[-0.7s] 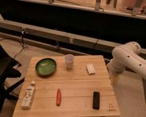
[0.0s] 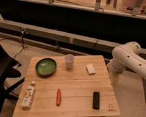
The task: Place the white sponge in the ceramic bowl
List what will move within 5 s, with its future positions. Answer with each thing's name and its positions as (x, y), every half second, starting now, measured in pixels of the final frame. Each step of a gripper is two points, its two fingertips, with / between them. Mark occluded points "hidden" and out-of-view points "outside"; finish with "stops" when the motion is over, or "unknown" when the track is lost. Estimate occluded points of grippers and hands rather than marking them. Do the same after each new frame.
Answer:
robot's right gripper: (113, 85)/(109, 68) (113, 85)/(109, 68) (113, 85)/(109, 68) (113, 84)/(108, 68) (113, 84)/(108, 67) (113, 83)/(108, 67) (113, 83)/(108, 66) (113, 82)/(108, 66) (112, 82)/(108, 65) stops

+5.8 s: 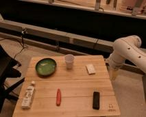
robot's right gripper: (112, 80)/(107, 64) (107, 76)/(101, 60) (102, 75)/(96, 60) (98, 74)/(92, 60) (95, 70)/(90, 57) (95, 71)/(90, 58) (95, 71)/(90, 59) (95, 72)/(90, 59) (95, 73)/(90, 60) stops

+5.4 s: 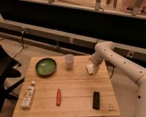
robot's right gripper: (94, 74)/(89, 62) (94, 74)/(89, 62) (94, 74)/(89, 62) (94, 74)/(90, 62) (94, 75)/(90, 64) (93, 76)/(89, 65) (91, 74)/(89, 69) (90, 71)/(90, 71) (89, 71)/(89, 70) (89, 70)/(88, 69) (87, 70)/(87, 69)

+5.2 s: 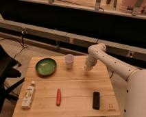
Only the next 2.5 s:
white sponge: (88, 68) (87, 67) (86, 67) (84, 67) (83, 66) (83, 66)
robot's right gripper: (87, 70)/(87, 69) (86, 69)/(86, 69) (85, 69)/(85, 68) (84, 69)/(84, 68) (83, 69)/(83, 68) (82, 69)/(82, 68)

